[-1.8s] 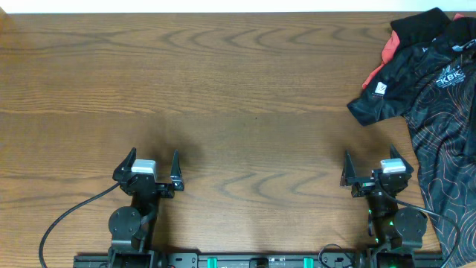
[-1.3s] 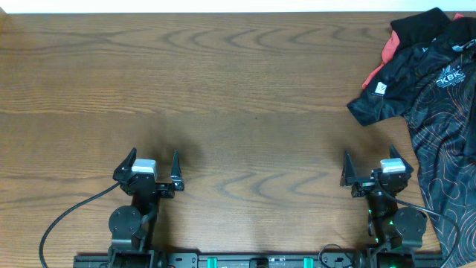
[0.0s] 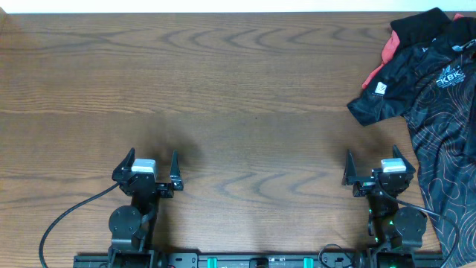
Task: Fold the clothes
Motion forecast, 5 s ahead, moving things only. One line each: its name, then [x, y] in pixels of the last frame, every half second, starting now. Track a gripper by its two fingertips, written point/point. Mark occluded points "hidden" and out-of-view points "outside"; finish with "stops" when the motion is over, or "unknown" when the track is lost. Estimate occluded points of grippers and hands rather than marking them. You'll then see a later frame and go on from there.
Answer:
black jersey with contour-line pattern: [439, 118] [439, 118] [439, 118] [439, 118] [439, 118] [439, 118] [438, 118] [425, 117] [407, 122] [385, 137] [376, 143]
plain black garment: [430, 31] [430, 31] [430, 31] [430, 31] [430, 31] [430, 31] [430, 31] [424, 35] [409, 41] [383, 51] [372, 55]
red garment: [387, 54] [387, 54] [387, 54] [387, 54] [387, 54] [387, 54] [386, 54] [403, 41] [418, 29] [421, 22] [422, 19]
robot's left gripper: [137, 148]/[177, 151] [137, 148]/[176, 151] [139, 150]/[177, 151] [140, 129]/[178, 128] [145, 122]/[181, 120] [147, 115]/[183, 114] [149, 118]/[184, 117] [149, 117]/[184, 115] [150, 117]/[185, 115] [156, 114]/[190, 114] [189, 119]/[221, 124]
robot's right gripper: [350, 150]/[392, 147] [350, 150]/[392, 147] [353, 148]/[393, 149] [356, 128]/[396, 132] [365, 101]/[400, 104] [366, 91]/[391, 95] [369, 99]/[376, 100] [377, 80]/[377, 80] [255, 127]/[257, 125] [260, 126]/[283, 112] [355, 111]/[392, 120]

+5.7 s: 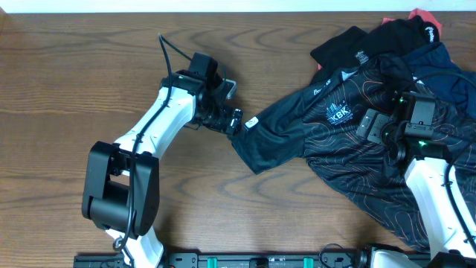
black jersey with contour-line pattern: [376, 143] [376, 143] [376, 143] [376, 142] [314, 115] [292, 132] [292, 132] [292, 132] [308, 127] [334, 124] [334, 123]
plain black garment: [372, 55] [372, 55] [372, 55] [372, 55] [372, 55] [372, 55] [372, 55] [372, 55] [387, 54] [429, 77] [431, 78]
red garment: [422, 19] [422, 19] [422, 19] [422, 19] [422, 19] [422, 19] [422, 19] [422, 19] [435, 17] [471, 35] [473, 36]
navy blue garment: [434, 112] [434, 112] [434, 112] [434, 112] [434, 112] [434, 112] [434, 112] [434, 112] [450, 106] [462, 127] [463, 128]
robot's left gripper: [213, 117]/[241, 127] [232, 120]/[257, 136] [239, 129]/[248, 135] [245, 131]/[246, 131] [162, 54]/[163, 54] [134, 87]/[139, 86] [195, 90]/[200, 90] [228, 113]/[232, 113] [226, 115]/[231, 116] [223, 113]/[227, 113] [206, 115]/[208, 115]
robot's right gripper: [366, 117]/[402, 130] [366, 119]/[401, 132] [366, 120]/[401, 133] [370, 122]/[396, 132] [373, 123]/[399, 132] [389, 119]/[393, 120] [377, 88]/[377, 88] [358, 101]/[358, 101] [396, 88]/[396, 88] [451, 106]/[451, 106] [452, 108]/[452, 109]

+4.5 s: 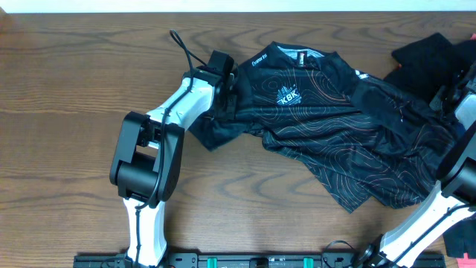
black jersey with contour-line pattern: [336, 124] [334, 123] [309, 128] [277, 134] [277, 134] [277, 134] [274, 132] [256, 129] [238, 126] [223, 123] [223, 121]
plain black garment: [431, 78] [431, 78] [429, 90] [427, 101] [427, 101] [427, 101] [427, 101] [426, 103] stops
robot's left gripper: [223, 112]/[226, 113] [204, 116]/[206, 116] [175, 128]/[176, 128] [135, 141]/[138, 139] [158, 75]/[192, 76] [177, 73]/[205, 82] [186, 78]/[187, 79] [91, 103]/[113, 93] [163, 73]/[194, 68] [226, 95]/[255, 89] [249, 86]/[249, 86]
robot's right gripper: [452, 106]/[452, 106] [452, 109]/[452, 109] [449, 110]/[453, 112] [440, 107]/[457, 116] [438, 94]/[472, 112] [413, 75]/[449, 88] [410, 82]/[429, 88] [400, 86]/[418, 90] [396, 87]/[419, 92] stops

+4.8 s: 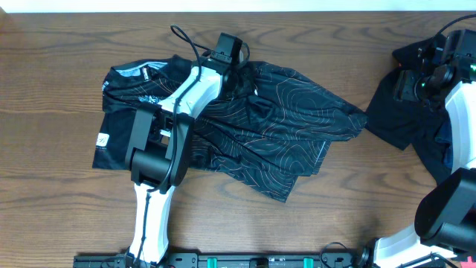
black jersey with contour-line pattern: [223, 123] [223, 119] [225, 115] [226, 114] [226, 114] [228, 111] [237, 107] [239, 106] [239, 106] [245, 100] [248, 97]
robot's left gripper: [248, 88]/[250, 87] [248, 35]/[249, 35] [179, 28]/[206, 15] [124, 115]/[155, 100] [125, 144]/[155, 130] [125, 151]/[156, 137] [129, 152]/[159, 138] [126, 151]/[157, 138] [125, 150]/[157, 137] [125, 149]/[157, 136] [116, 134]/[149, 119]
robot's right gripper: [395, 89]/[419, 95] [395, 89]/[418, 95] [386, 94]/[412, 101] [325, 117]/[350, 118] [314, 118]/[332, 119] [319, 76]/[334, 76] [345, 48]/[361, 49] [343, 81]/[369, 84] [304, 115]/[327, 114] [310, 75]/[334, 74] [321, 85]/[353, 84]

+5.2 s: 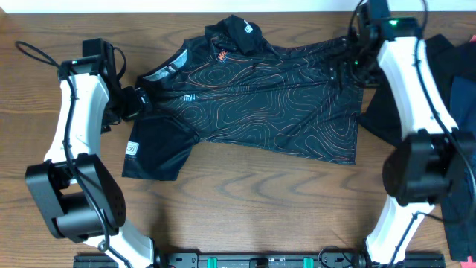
black jersey with contour-line pattern: [248, 97] [248, 97] [248, 97] [248, 98] [249, 98] [249, 98] [263, 105] [258, 115] [256, 115] [255, 112] [254, 109]
robot's left gripper: [113, 126]/[147, 112] [118, 128]/[151, 124] [138, 134]/[150, 133] [148, 147]/[148, 147] [151, 143]/[152, 143] [151, 147]/[151, 147] [136, 152]/[137, 152] [133, 167]/[134, 167] [131, 126]/[132, 126] [150, 114]/[151, 114] [146, 113]/[161, 106]
robot's right gripper: [332, 87]/[367, 87] [322, 117]/[357, 117] [325, 132]/[358, 133] [319, 145]/[351, 147] [317, 155]/[347, 157] [336, 157]/[336, 157] [361, 158]/[361, 158] [377, 169]/[377, 169] [367, 131]/[367, 131] [355, 121]/[355, 121] [346, 116]/[355, 118]

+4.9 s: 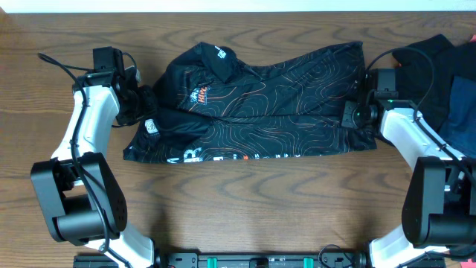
plain black garment: [422, 106] [422, 106] [422, 106] [422, 106] [437, 101] stops
robot's left gripper: [146, 112]/[160, 107] [144, 123]/[160, 117] [157, 124]/[173, 119] [167, 123]/[183, 120] [167, 123]/[183, 119] [165, 121]/[185, 118] [155, 63]/[181, 62] [191, 69]/[214, 71] [205, 64]/[227, 63] [212, 66]/[232, 64] [220, 64]/[221, 64]
robot's right gripper: [347, 117]/[353, 118] [352, 111]/[366, 114] [390, 110]/[390, 110] [382, 114]/[382, 114] [432, 125]/[436, 127] [405, 104]/[420, 111] [362, 87]/[385, 90] [352, 88]/[374, 90] [351, 91]/[374, 93] [351, 92]/[374, 95] [356, 93]/[378, 95]

